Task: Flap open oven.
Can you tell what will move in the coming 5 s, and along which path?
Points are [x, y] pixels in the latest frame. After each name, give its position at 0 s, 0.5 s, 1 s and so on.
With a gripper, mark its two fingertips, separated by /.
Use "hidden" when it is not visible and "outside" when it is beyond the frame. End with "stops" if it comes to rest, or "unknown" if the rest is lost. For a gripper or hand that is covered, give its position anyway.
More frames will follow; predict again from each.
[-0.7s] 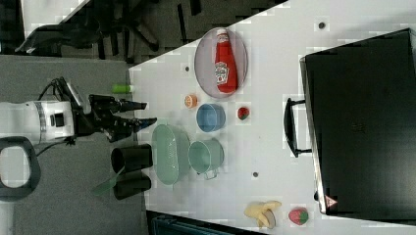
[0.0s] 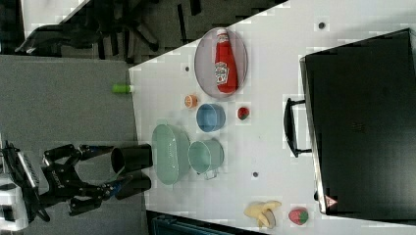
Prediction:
blue oven door with black handle: [306, 126] [306, 126] [306, 126] [306, 126] [306, 126] [306, 126] [306, 126] [304, 126] [301, 126] [295, 125] [293, 125]
black robot gripper: [113, 149]/[121, 186] [140, 157]/[146, 176] [173, 159]/[177, 165] [214, 150]/[218, 154] [255, 141]/[260, 144] [287, 135]/[291, 137] [301, 135]/[305, 136] [306, 133]/[309, 135] [299, 132]/[302, 133] [284, 129]/[287, 130] [277, 130]/[279, 130]

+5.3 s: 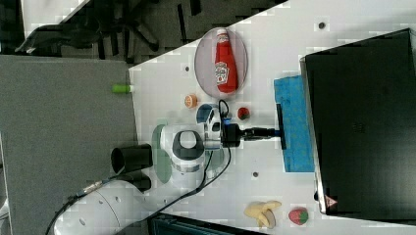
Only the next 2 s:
black robot gripper: [279, 133]/[281, 134] [275, 123]/[278, 123] [212, 103]/[215, 107] [162, 116]/[166, 121] [139, 128]/[143, 134]

